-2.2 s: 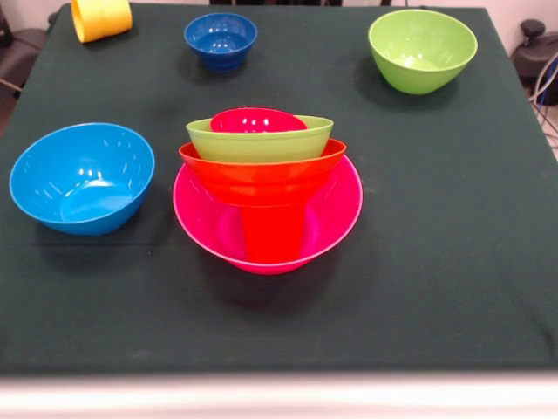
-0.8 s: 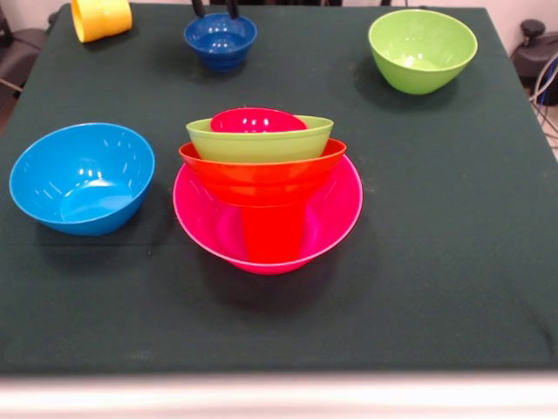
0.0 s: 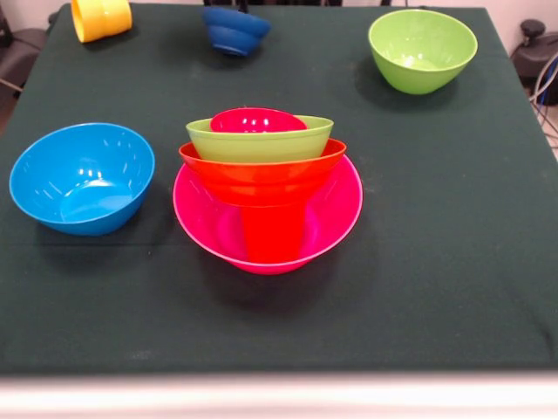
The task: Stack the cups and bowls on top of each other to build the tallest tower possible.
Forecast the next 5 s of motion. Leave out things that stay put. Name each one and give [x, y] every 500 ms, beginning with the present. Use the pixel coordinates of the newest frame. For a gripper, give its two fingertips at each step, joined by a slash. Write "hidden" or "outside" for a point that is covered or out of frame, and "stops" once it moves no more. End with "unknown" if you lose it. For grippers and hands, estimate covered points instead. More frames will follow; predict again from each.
small dark blue bowl: [235, 31] [238, 40] [229, 46] [229, 46] [229, 46] [229, 46] [229, 46] [229, 46] [229, 46] [236, 46] [239, 45]
gripper: [247, 20]/[223, 19] [246, 19]/[222, 17] [227, 13]/[202, 11] [223, 10]/[197, 7] [223, 5]/[197, 1] [223, 8]/[197, 6] [223, 9]/[197, 8] [236, 22]/[211, 21] [248, 31]/[224, 30] [264, 35]/[240, 35] [269, 30]/[245, 31]

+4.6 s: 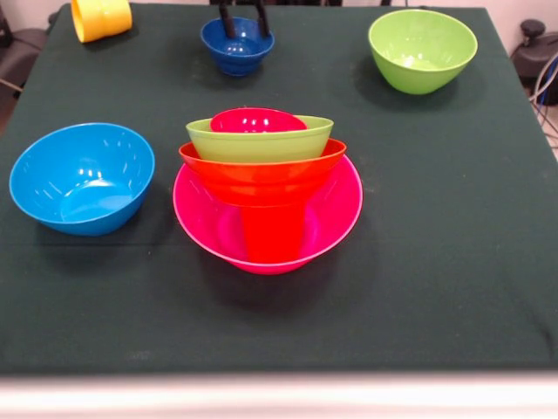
gripper: [266, 35]/[242, 35] [270, 29]/[245, 30] [266, 24]/[240, 26] [271, 24]/[245, 27] [277, 25]/[250, 28] [288, 25]/[261, 29] [311, 29]/[284, 32] [313, 23]/[287, 24] [301, 18]/[275, 18] [292, 17]/[266, 17] [289, 21]/[262, 20]

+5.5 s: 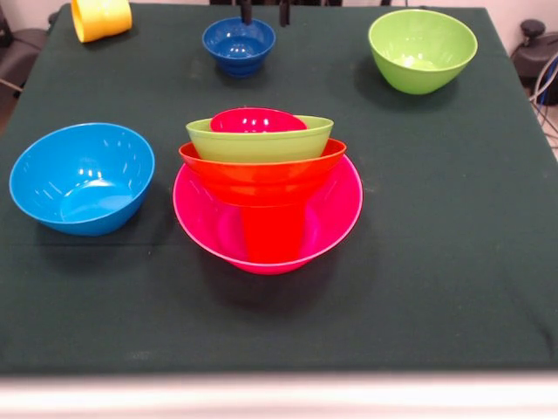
small dark blue bowl: [239, 45] [239, 45] [241, 45] [260, 43] [258, 43] [250, 38] [241, 12] [232, 5] [224, 9] [220, 15] [220, 34]
gripper: [285, 23]/[257, 22] [284, 34]/[257, 33] [296, 45]/[269, 44] [297, 53]/[295, 53] [295, 51]/[292, 51] [287, 38]/[285, 38] outside outside outside outside [264, 10]/[264, 10]

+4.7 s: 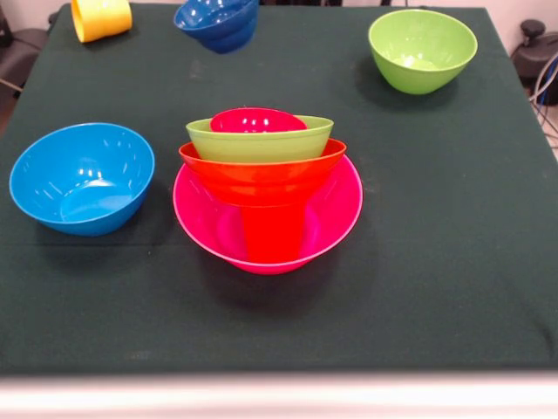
small dark blue bowl: [219, 17] [221, 41] [256, 63] [271, 56] [265, 54] [240, 44] [230, 25] [224, 18] [221, 19] [231, 45] [253, 66]
gripper: outside [271, 21]/[271, 21] [310, 43]/[310, 43] [328, 35]/[328, 35] [322, 35]/[322, 35] [299, 24]/[299, 24] [293, 5]/[293, 5] outside outside [299, 23]/[299, 23] [323, 50]/[323, 50]

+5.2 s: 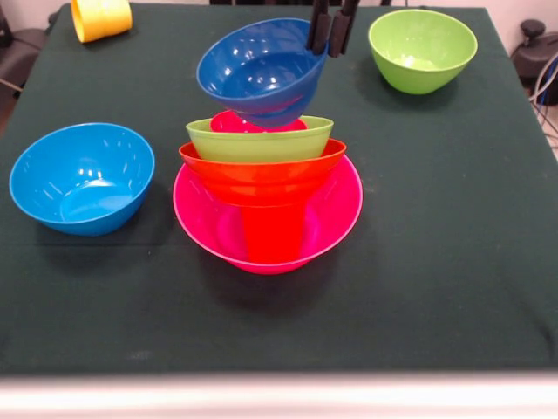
small dark blue bowl: [264, 72] [271, 77] [257, 78] [256, 86] [258, 87] [257, 73] [243, 46] [228, 54] [229, 61] [235, 64] [239, 66]
gripper: [332, 54]/[332, 54] [335, 58]/[335, 58] [321, 60]/[321, 60] [319, 69]/[319, 69] [319, 71]/[319, 71] [319, 57]/[319, 57] [303, 24]/[303, 24] [280, 31]/[280, 31] [285, 45]/[285, 45] [289, 46]/[289, 46] [292, 51]/[292, 51]

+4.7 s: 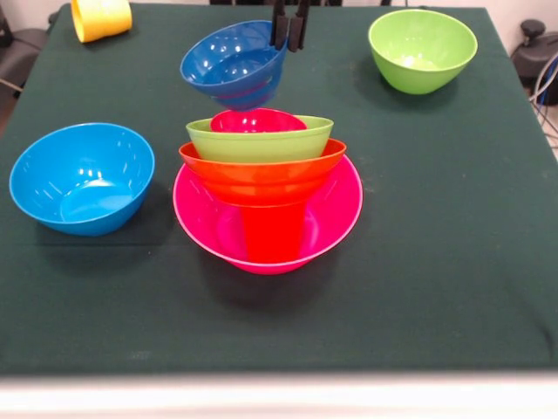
small dark blue bowl: [236, 65] [240, 68] [243, 70] [246, 74] [250, 85] [254, 94] [256, 98] [267, 115] [271, 122] stops
gripper: [290, 48]/[290, 48] [293, 51]/[293, 51] [296, 52]/[296, 52] [300, 55]/[300, 55] [303, 70]/[303, 70] [306, 79]/[306, 79] [306, 81]/[306, 81] [306, 95]/[306, 95] [324, 102]/[287, 99] [323, 104]/[287, 101] [322, 89]/[284, 86]

